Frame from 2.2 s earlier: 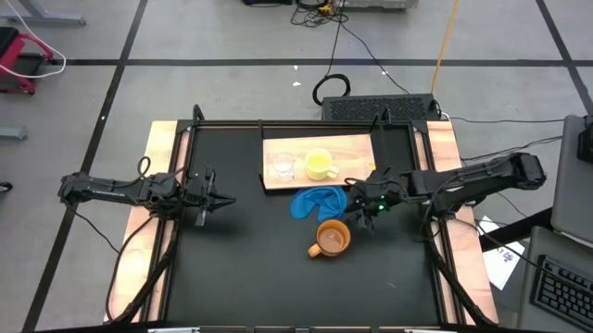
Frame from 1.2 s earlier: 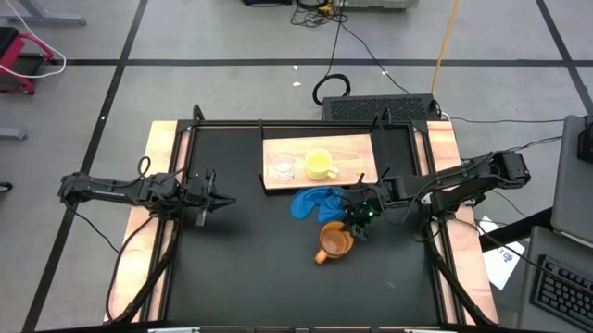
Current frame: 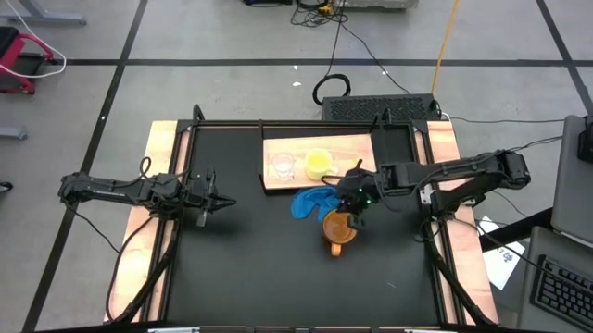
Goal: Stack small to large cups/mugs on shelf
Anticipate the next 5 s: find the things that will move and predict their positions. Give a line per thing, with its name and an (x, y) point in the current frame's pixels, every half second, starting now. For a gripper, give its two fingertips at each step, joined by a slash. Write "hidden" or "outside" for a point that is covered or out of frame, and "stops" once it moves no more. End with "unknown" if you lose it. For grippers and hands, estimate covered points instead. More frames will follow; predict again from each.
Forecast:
orange mug: (339, 229) (345, 198) (350, 184) (356, 171) (356, 164) (354, 159) (353, 156) stops
right gripper: (336, 212)/(340, 216) (344, 180)/(347, 184) (350, 168)/(352, 171) (356, 155)/(358, 158) (356, 149)/(359, 151) (354, 144)/(358, 146) (353, 141)/(356, 143) (352, 140)/(356, 142) (352, 139)/(357, 141) (351, 133)/(362, 140) (356, 127)/(366, 137)

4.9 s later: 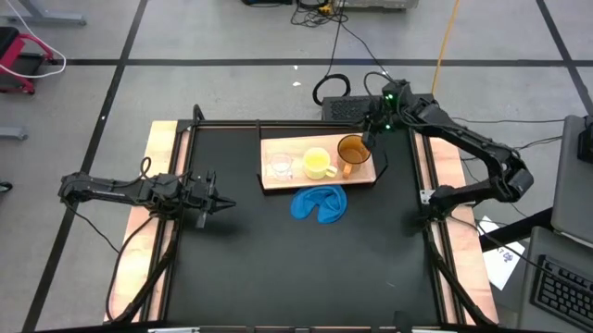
left gripper: (236, 204)/(236, 203) (236, 204)/(236, 203) (236, 204)/(236, 202) (236, 201)/(236, 199) (237, 200)/(237, 198) (237, 198)/(237, 196) (236, 192)/(236, 190) stops
right gripper: (356, 125)/(367, 136) (355, 134)/(365, 142) (356, 141)/(364, 148) (364, 152)/(365, 155) (369, 164)/(370, 166) (370, 172)/(370, 173) (371, 174)/(371, 176) stops

